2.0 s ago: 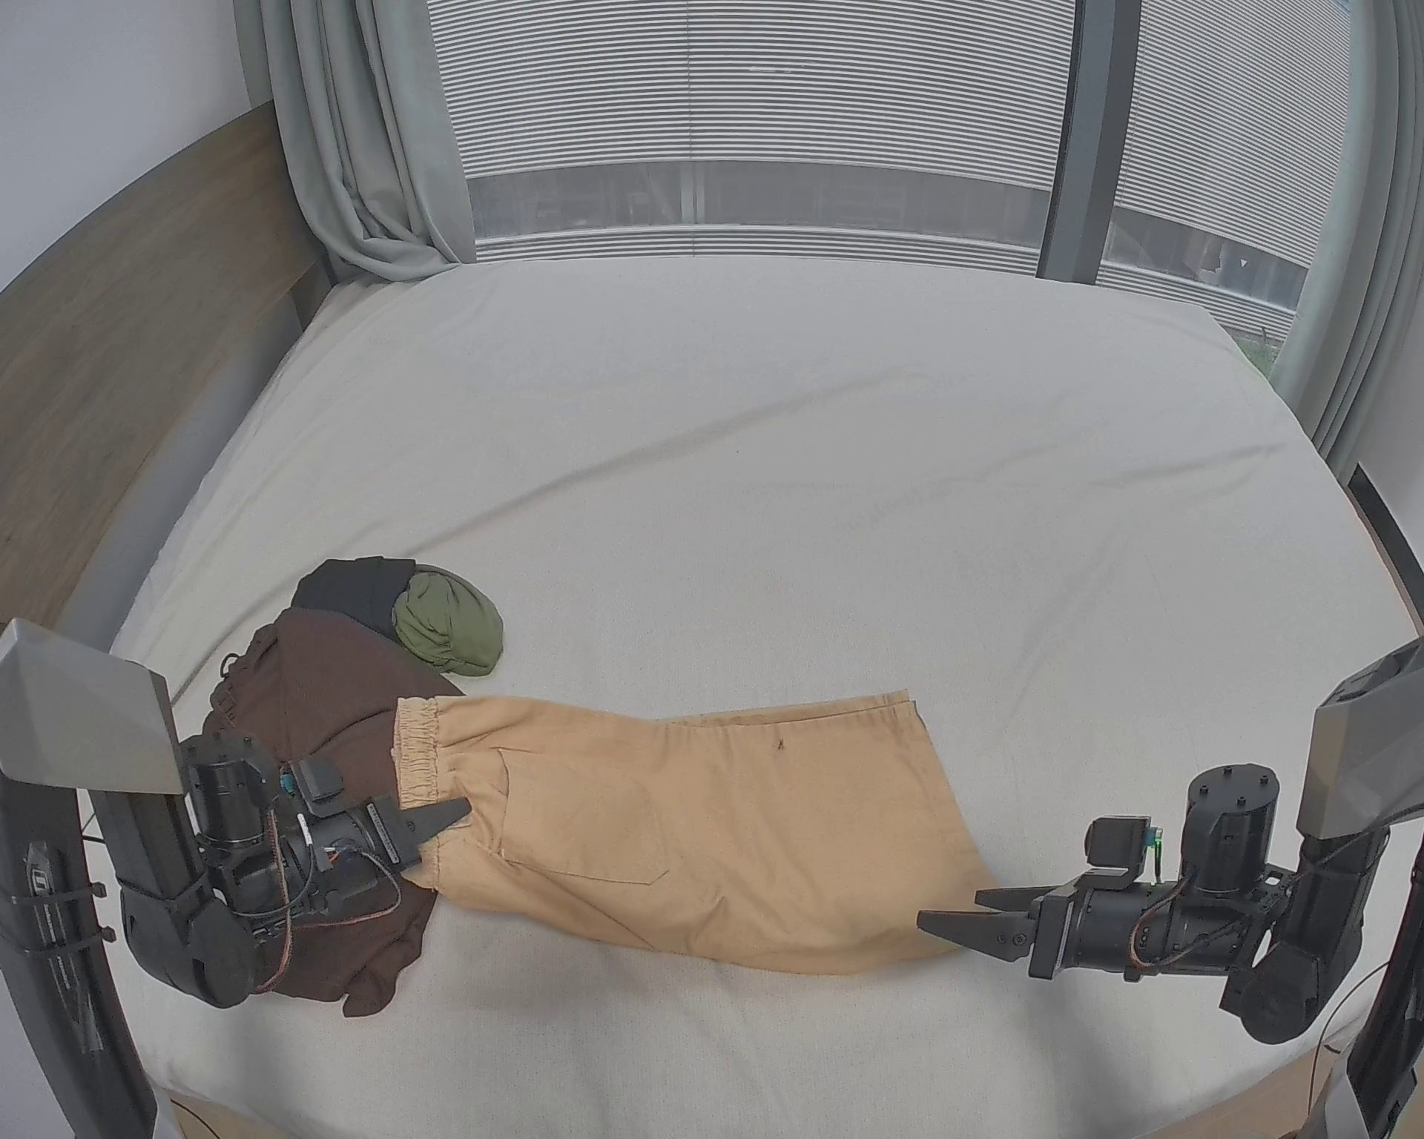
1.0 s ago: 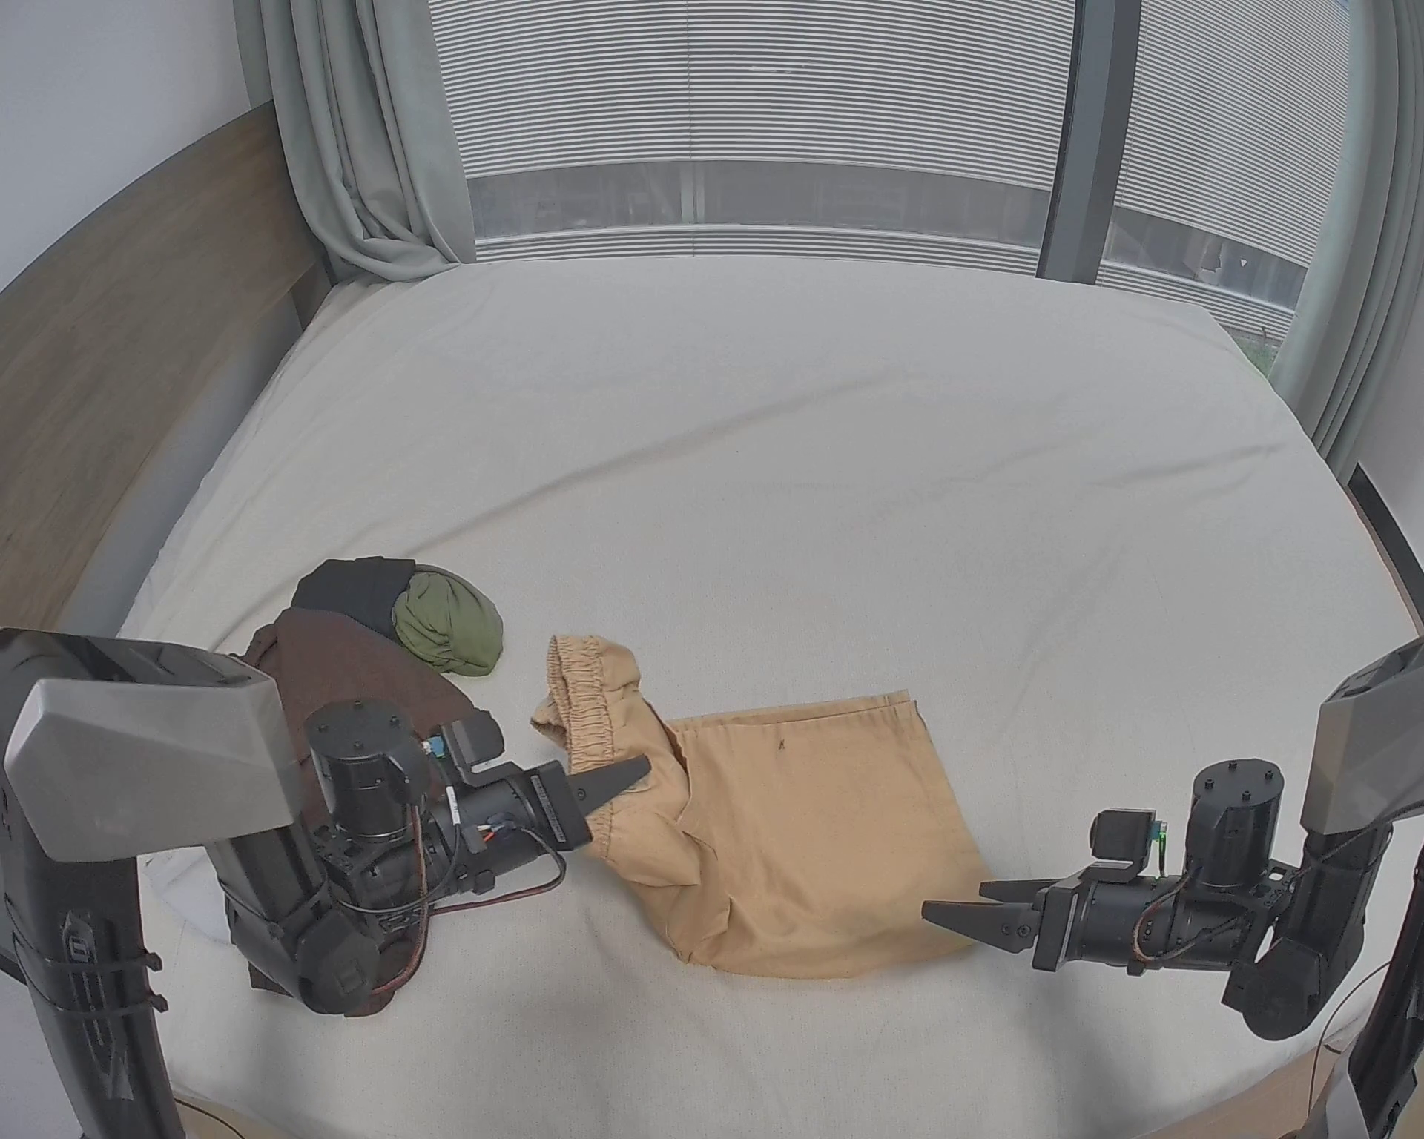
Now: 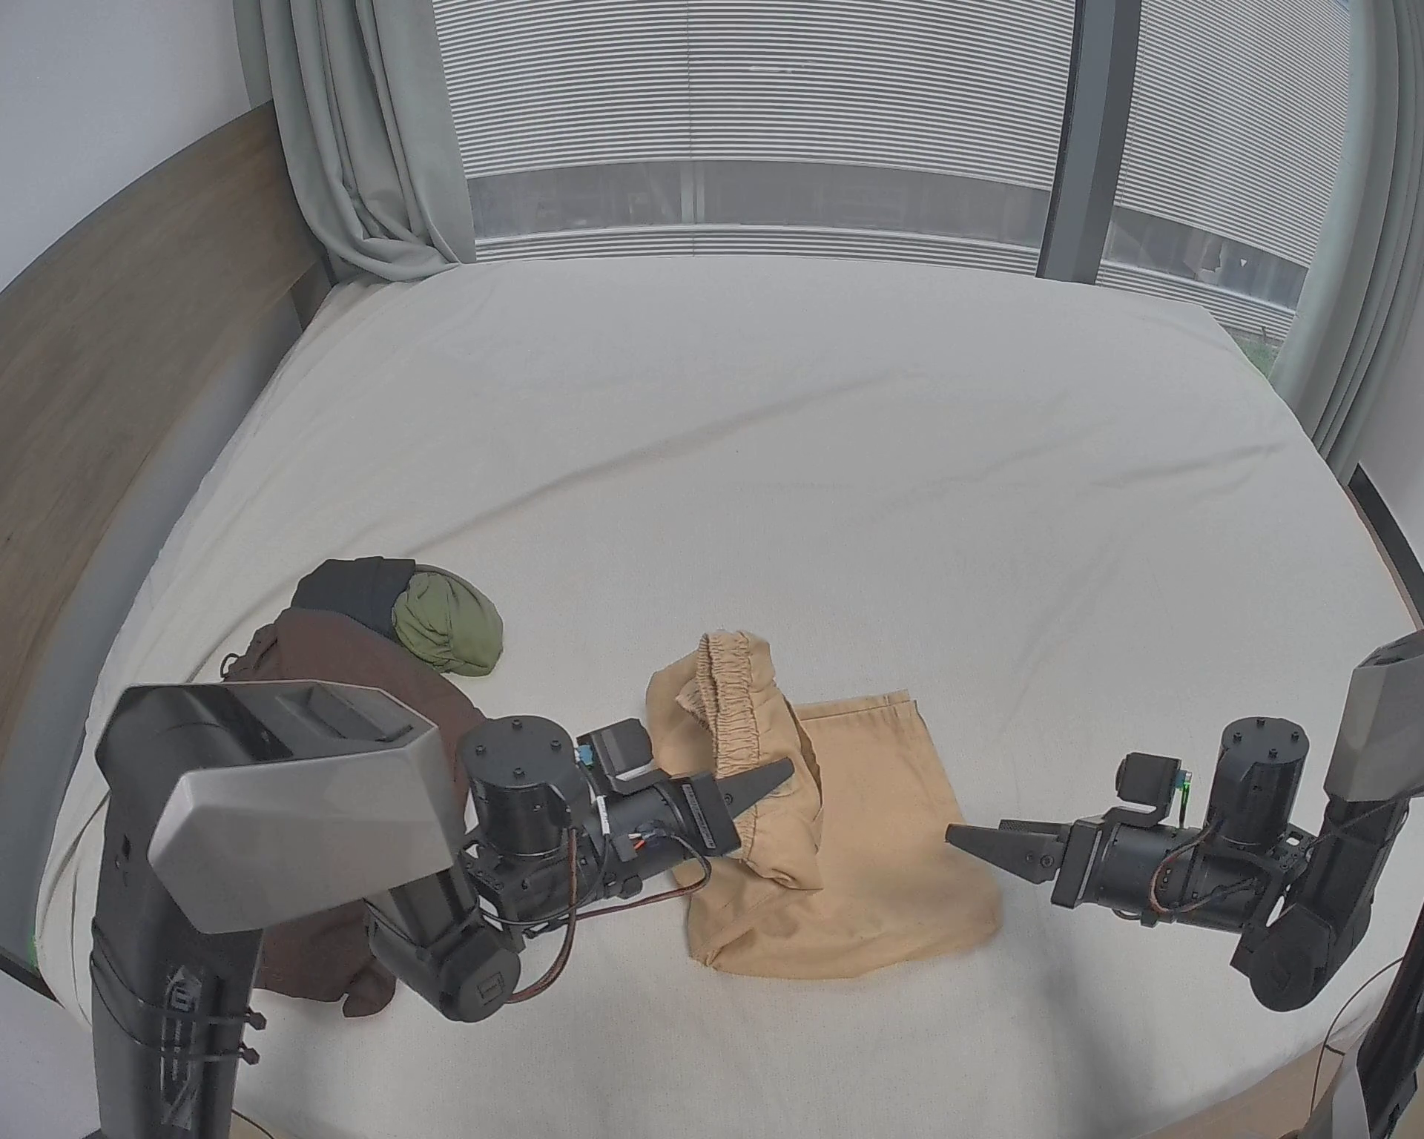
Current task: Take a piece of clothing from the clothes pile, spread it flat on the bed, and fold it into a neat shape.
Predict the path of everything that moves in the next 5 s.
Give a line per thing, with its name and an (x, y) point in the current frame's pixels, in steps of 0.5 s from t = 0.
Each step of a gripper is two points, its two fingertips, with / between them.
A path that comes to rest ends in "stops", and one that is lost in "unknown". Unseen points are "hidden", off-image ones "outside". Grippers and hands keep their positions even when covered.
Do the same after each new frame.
tan shorts: (810, 816) (825, 823) (830, 828) (834, 836) stops
robot's left gripper: (776, 765)/(786, 764) (832, 790)/(842, 789) (853, 807)/(863, 806) (833, 806)/(908, 802) (787, 795)/(860, 789) (653, 792)/(723, 784) (497, 783)/(549, 778) (418, 786)/(470, 810) (407, 800)/(461, 833) (410, 811)/(464, 844) (414, 816)/(467, 851)
robot's right gripper: (953, 829)/(1005, 822) (960, 803)/(1011, 802) (965, 797)/(1016, 797) (970, 793)/(1020, 793) (965, 803)/(1015, 801) (957, 813)/(1009, 810) (946, 830)/(999, 825) (945, 842)/(1002, 839) (940, 873)/(1002, 873) (939, 876)/(1003, 880) (937, 885)/(1001, 892)

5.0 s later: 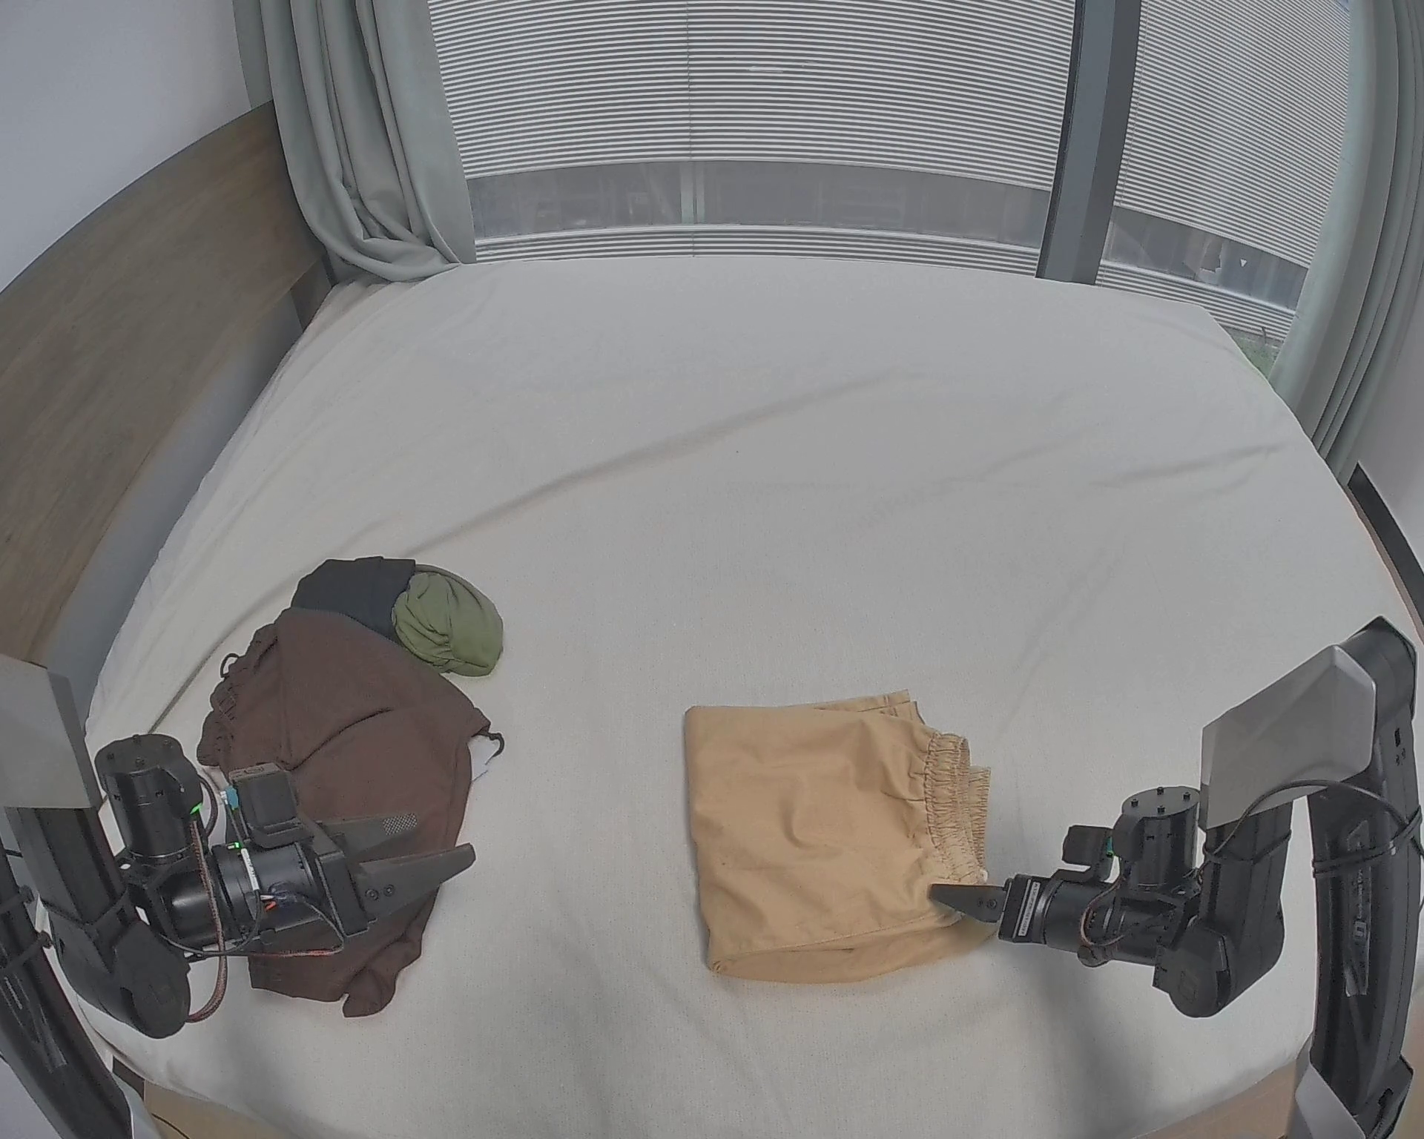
tan shorts: (834, 839) (832, 839) (829, 838) (823, 837) (817, 836) (811, 811) (803, 782) (792, 744) (781, 707) (764, 646) (749, 575)
robot's right gripper: (937, 885)/(1001, 892) (902, 889)/(966, 900) (914, 881)/(945, 887) (913, 888)/(927, 890) (897, 853)/(911, 856) (887, 803)/(901, 805) (868, 758)/(882, 760) (849, 689)/(863, 693) (826, 630)/(839, 635) (806, 564)/(820, 571) (786, 488)/(801, 497)

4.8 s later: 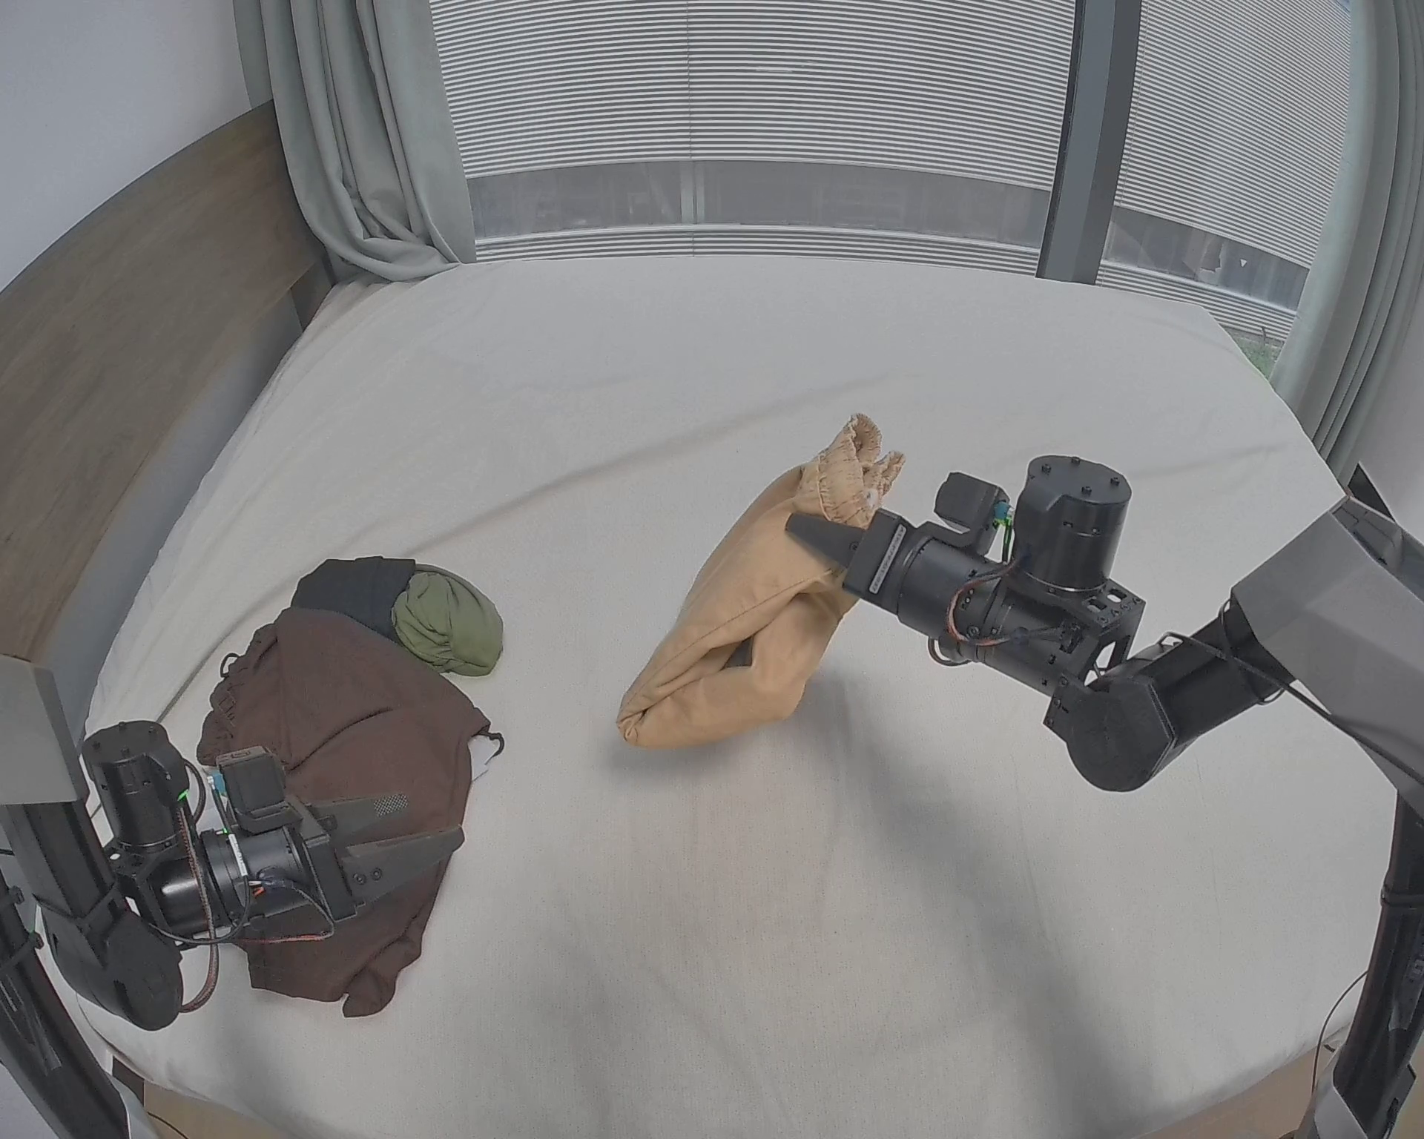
tan shorts: (756, 598) (739, 541) (748, 584) (757, 628) (766, 645) (776, 655) (786, 665) (790, 669) stops
robot's left gripper: (404, 796)/(455, 832) (401, 793)/(451, 829) (397, 792)/(447, 827) (394, 791)/(443, 826) (392, 791)/(441, 825) (393, 788)/(441, 822) (392, 781)/(439, 813) (387, 779)/(434, 809) (387, 782)/(433, 812) (396, 771)/(429, 798) (457, 803)/(504, 898)
robot's right gripper: (797, 519)/(811, 527) (774, 458)/(788, 467) (775, 450)/(788, 459) (800, 556)/(813, 564) (830, 656)/(843, 662) (836, 660)/(898, 689) (890, 578)/(953, 613) (820, 610)/(888, 639) (823, 664)/(891, 689) (862, 598)/(935, 626) (1034, 597)/(1119, 604)

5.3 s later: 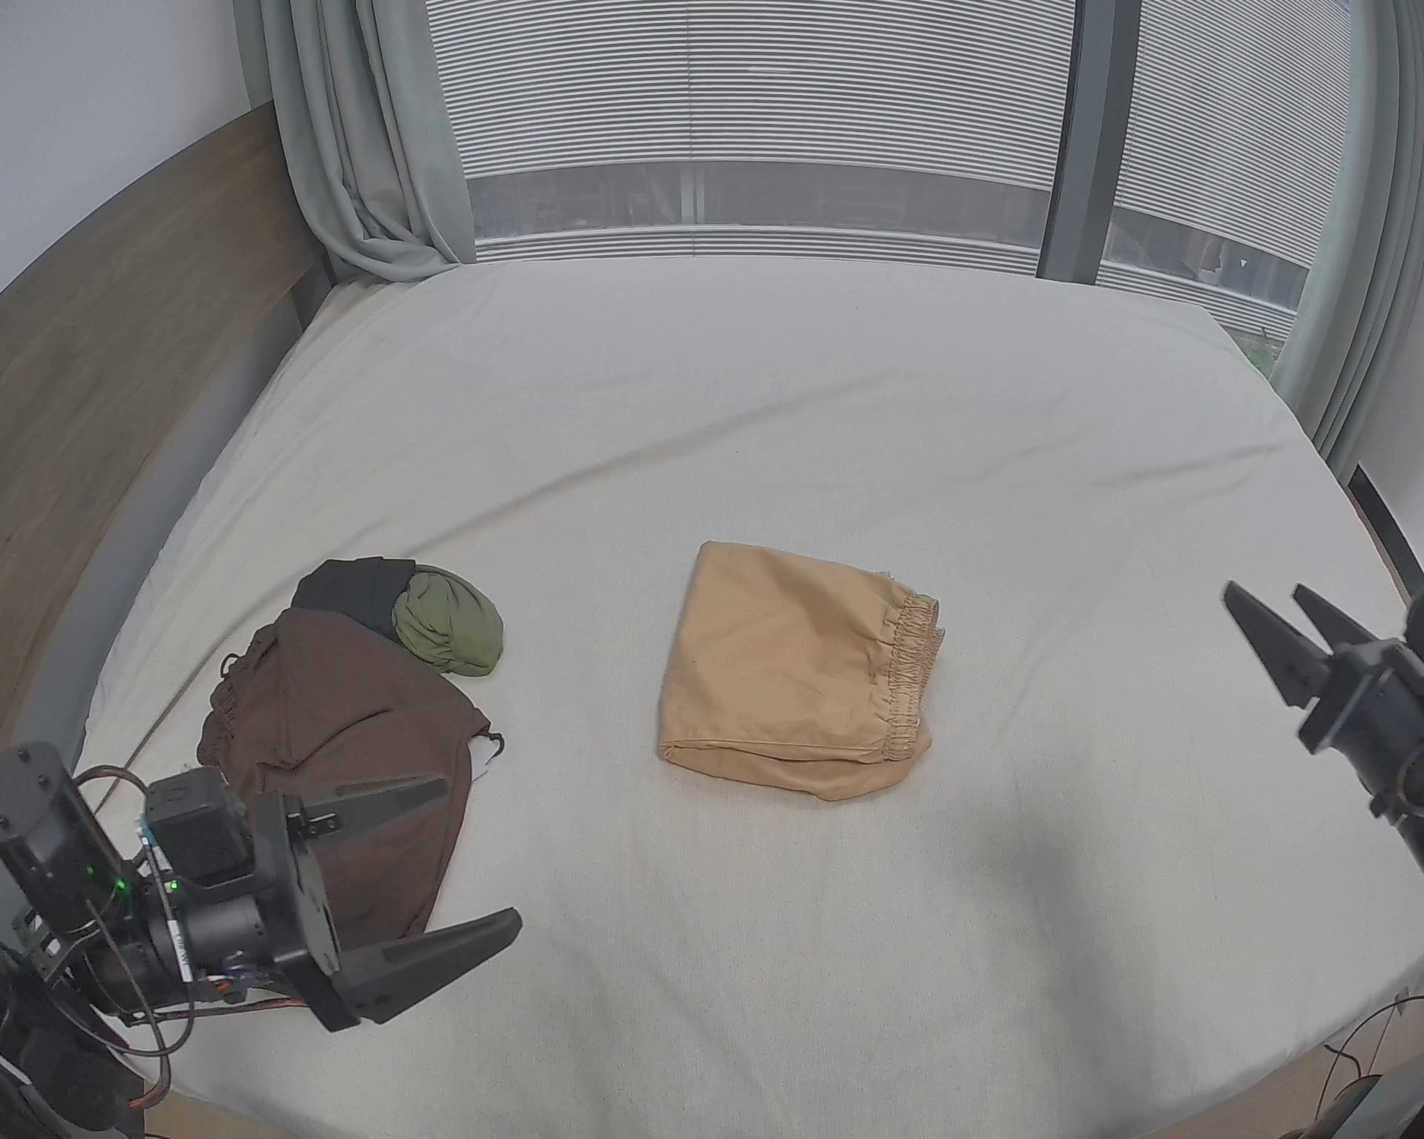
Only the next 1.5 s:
robot's left gripper: (445, 784)/(513, 916) (281, 804)/(345, 978) (175, 968)/(268, 1093) (53, 946)/(150, 995)
robot's right gripper: (1228, 582)/(1295, 587) (1383, 786)/outside (1372, 906)/outside (1354, 938)/outside

